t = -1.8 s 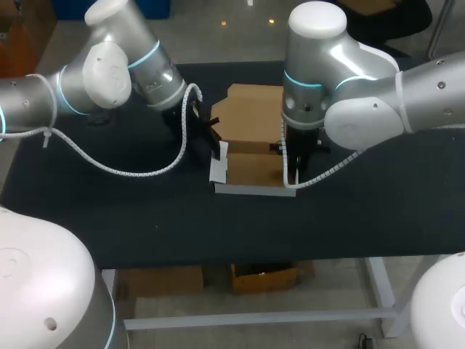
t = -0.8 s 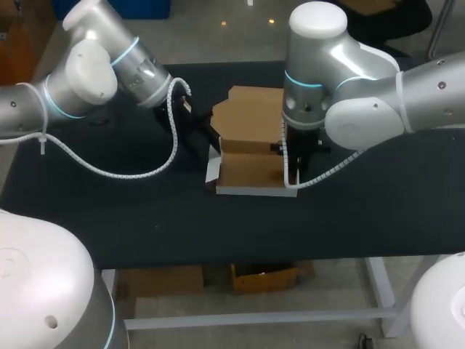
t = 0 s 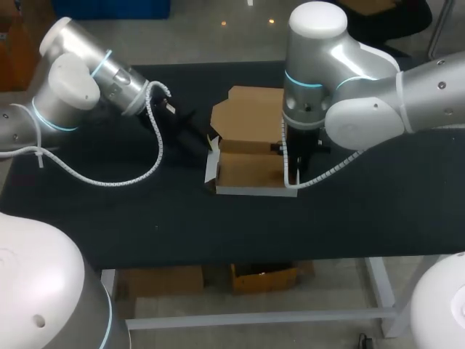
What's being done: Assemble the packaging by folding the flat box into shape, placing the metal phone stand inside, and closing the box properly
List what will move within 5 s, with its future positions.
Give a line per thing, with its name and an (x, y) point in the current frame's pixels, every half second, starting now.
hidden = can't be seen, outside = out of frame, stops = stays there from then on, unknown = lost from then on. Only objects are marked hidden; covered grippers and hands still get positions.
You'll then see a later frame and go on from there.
robot's left gripper: (203, 151) (204, 151) (208, 151) (213, 152) (217, 152) (215, 153) (218, 150) (215, 151) (215, 153) (215, 157) (215, 161)

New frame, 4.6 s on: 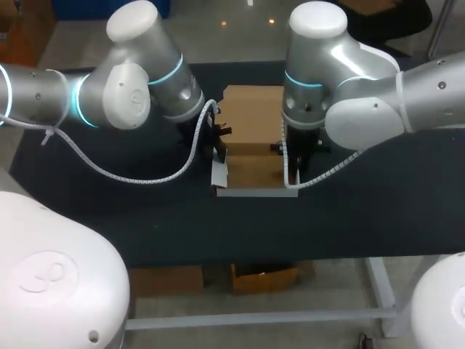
robot's left gripper: (216, 158) (214, 161) (213, 161) (211, 162) (213, 168) (219, 172) stops
robot's right gripper: (300, 173) (300, 173) (300, 173) (300, 173) (300, 173) (300, 173) (301, 173) (301, 173) (301, 173) (299, 165) (313, 158)

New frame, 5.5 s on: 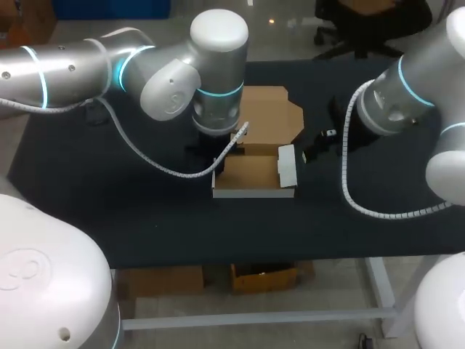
cardboard box: (254, 142) (248, 142) stops
robot's left gripper: (212, 170) (206, 170) (201, 171) (202, 170) (203, 168) (200, 165) (200, 166) (202, 169) stops
robot's right gripper: (326, 154) (329, 155) (330, 155) (331, 157) (330, 157) (331, 158) (331, 158) (331, 159) (331, 160) (329, 163) (322, 160)

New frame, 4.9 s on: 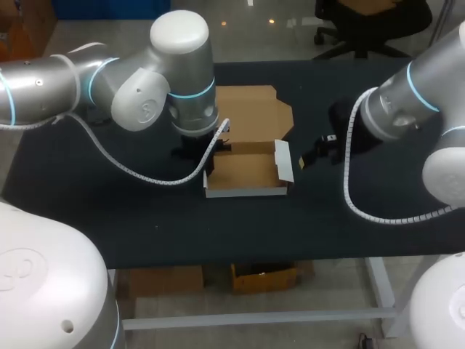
robot's right gripper: (322, 161) (323, 161) (323, 162) (322, 162) (318, 161) (322, 172) (309, 164) (297, 162) (288, 160) (285, 161) (284, 165)

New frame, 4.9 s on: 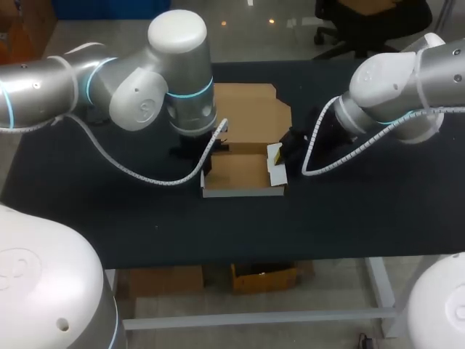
robot's right gripper: (285, 165) (282, 167) (282, 169) (281, 171) (284, 174) (285, 176) (286, 175) (285, 171) stops

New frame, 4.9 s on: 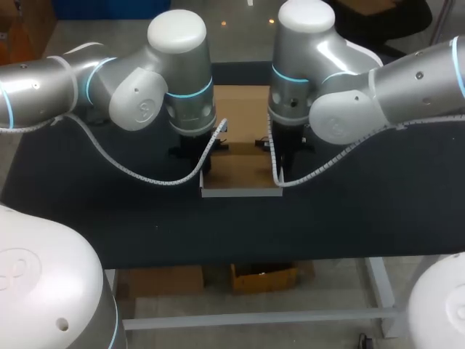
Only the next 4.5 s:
cardboard box: (242, 141) (240, 140) (240, 143) (242, 144) (244, 144) (246, 145) (253, 144) (260, 144) stops
robot's left gripper: (202, 169) (206, 167) (203, 164) (188, 160) (180, 162) (184, 159) (174, 156) (161, 155) (155, 159) (155, 159)
robot's right gripper: (283, 171) (282, 171) (283, 173) (288, 171) (289, 171) (290, 170) (297, 169) (303, 172) stops

